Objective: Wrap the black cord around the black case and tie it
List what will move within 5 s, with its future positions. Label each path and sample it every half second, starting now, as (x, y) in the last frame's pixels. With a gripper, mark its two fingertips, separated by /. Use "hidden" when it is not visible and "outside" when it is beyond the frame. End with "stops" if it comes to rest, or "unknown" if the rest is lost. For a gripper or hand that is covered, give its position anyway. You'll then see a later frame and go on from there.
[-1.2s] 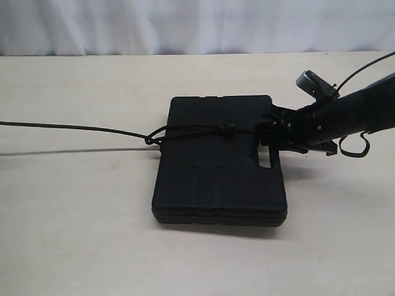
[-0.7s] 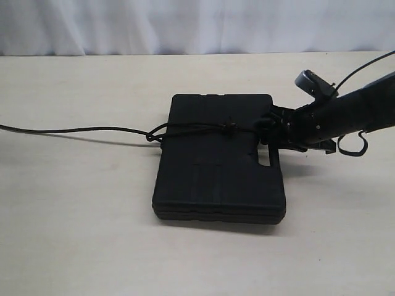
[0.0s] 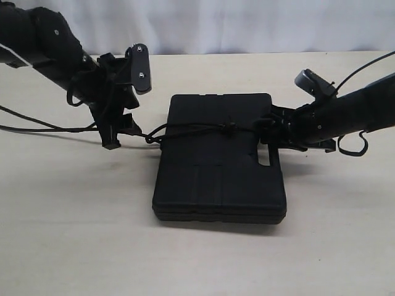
black plastic case: (218, 158) (214, 154) (209, 149) (205, 149) (200, 157) (210, 155) (224, 146) (223, 147) (228, 154) stops
black cord: (150, 134) (146, 124) (141, 113) (137, 112) (131, 124) (140, 123) (151, 119) (148, 124) (148, 136) stops
robot's left gripper: (135, 106)/(137, 133) (135, 123)/(134, 148) (132, 130)/(132, 132) (89, 106)/(90, 107) (87, 127)/(87, 128) (88, 117)/(90, 121) (74, 89)/(89, 109) (61, 55)/(81, 68) (64, 97)/(64, 97) (3, 62)/(4, 63) outside
robot's right gripper: (260, 139)/(269, 144) (259, 140)/(268, 144) (259, 140)/(268, 144) (251, 142)/(259, 146) (251, 143)/(259, 147) (254, 143)/(263, 148) (271, 126)/(279, 131) (260, 128)/(267, 132) (264, 133)/(288, 136) (339, 127)/(341, 127) (376, 164)/(379, 162)

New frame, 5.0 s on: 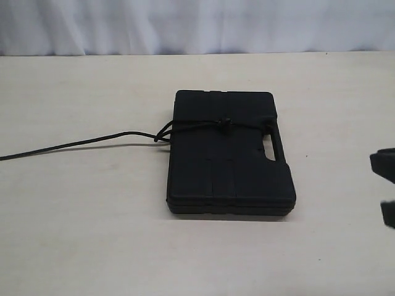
robot's right gripper: (376, 164)/(379, 162) outside outside outside outside outside stops

